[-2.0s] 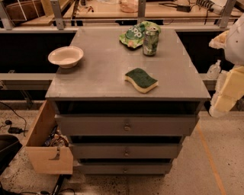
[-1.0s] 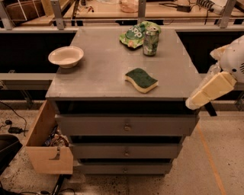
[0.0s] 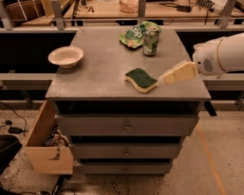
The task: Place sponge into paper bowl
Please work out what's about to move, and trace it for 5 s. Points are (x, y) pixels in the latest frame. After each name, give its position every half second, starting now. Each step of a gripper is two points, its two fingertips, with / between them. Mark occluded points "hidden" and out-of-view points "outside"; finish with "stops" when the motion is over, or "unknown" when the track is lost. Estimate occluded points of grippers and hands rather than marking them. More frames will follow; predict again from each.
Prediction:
green and yellow sponge: (141, 80) (141, 80) (141, 80) (141, 80) (141, 80) (141, 80) (139, 82) (138, 82) (137, 82) (137, 79) (135, 69)
robot gripper: (161, 81)/(196, 48) (151, 80)/(184, 49) (142, 79)/(172, 51) (134, 79)/(161, 54) (127, 83)/(154, 62) (123, 87)/(149, 66) (122, 87)/(140, 70) (123, 85)/(138, 72) (123, 83)/(136, 72) (122, 80)/(136, 69) (120, 70)/(133, 59)

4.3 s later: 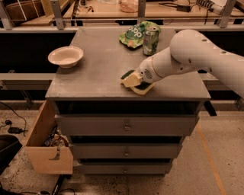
green and yellow sponge: (137, 82) (136, 72) (128, 61) (119, 49) (109, 37) (99, 35) (90, 33) (79, 38) (72, 41) (66, 43) (66, 46)
robot gripper: (123, 83)/(136, 72) (121, 73)/(134, 62) (113, 61)/(127, 51) (103, 48)/(117, 38) (93, 34)/(108, 25) (84, 31)/(98, 23) (74, 28)/(88, 21) (64, 34)/(78, 26) (57, 37)/(71, 29) (51, 41)/(65, 32) (51, 43)/(65, 35)

